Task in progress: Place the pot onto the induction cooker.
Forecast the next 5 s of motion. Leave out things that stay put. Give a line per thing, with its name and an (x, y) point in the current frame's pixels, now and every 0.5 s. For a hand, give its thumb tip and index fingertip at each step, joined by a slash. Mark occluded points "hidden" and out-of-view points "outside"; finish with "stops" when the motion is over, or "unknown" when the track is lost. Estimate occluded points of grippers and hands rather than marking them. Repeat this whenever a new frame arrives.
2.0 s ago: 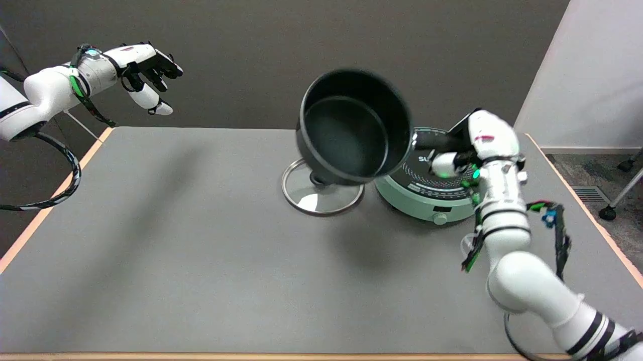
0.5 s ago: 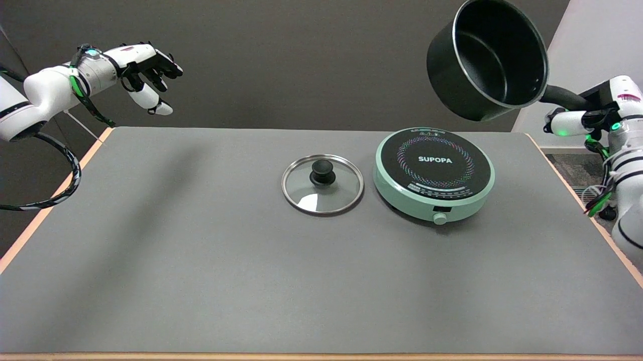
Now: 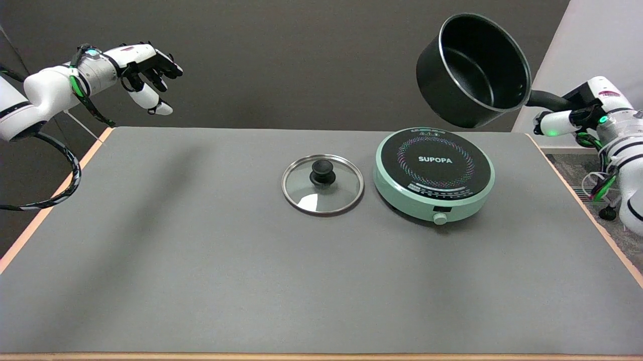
black saucepan: (476, 73) (469, 75) (462, 77) (462, 82) (474, 104) (476, 108) (476, 107) (475, 106) (470, 104) (464, 103) (458, 102)
right robot hand: (537, 118)/(558, 105) (532, 111)/(551, 98) (527, 104)/(545, 92) (524, 101)/(541, 89) (536, 114)/(551, 102) (542, 113)/(555, 101) (546, 110)/(559, 98) (550, 106)/(562, 94) (545, 104)/(558, 92) (539, 103)/(551, 91) (533, 102)/(545, 90)

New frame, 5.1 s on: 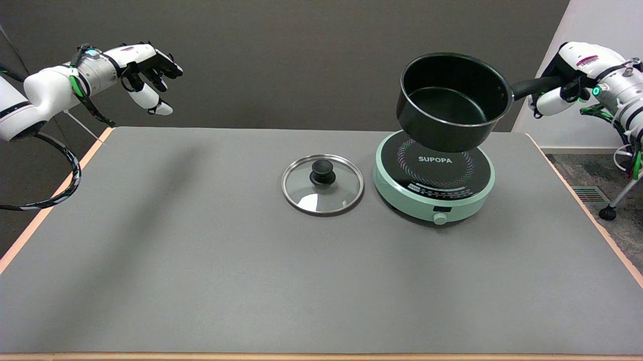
black saucepan: (457, 101) (439, 106) (420, 110) (423, 116) (426, 122) (427, 129) (431, 136) (436, 140) (441, 142) stops
right robot hand: (532, 101)/(544, 89) (511, 103)/(522, 90) (491, 104)/(501, 91) (493, 112)/(502, 99) (495, 119)/(503, 106) (496, 124)/(504, 111) (501, 130)/(508, 116) (507, 134)/(514, 120) (513, 138)/(520, 124) stops

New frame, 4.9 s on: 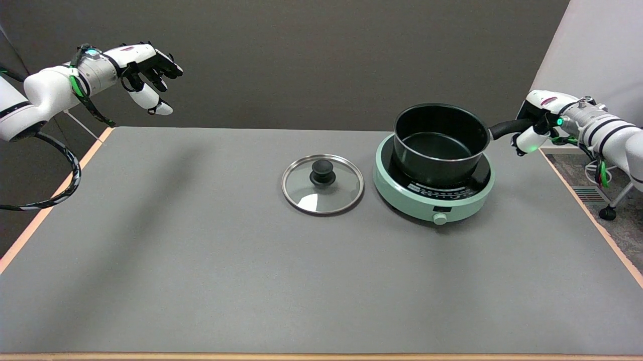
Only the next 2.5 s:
right robot hand: (515, 141)/(522, 127) (514, 143)/(521, 129) (511, 150)/(514, 127) (512, 164)/(499, 116) (513, 150)/(496, 98) (501, 133)/(490, 44)

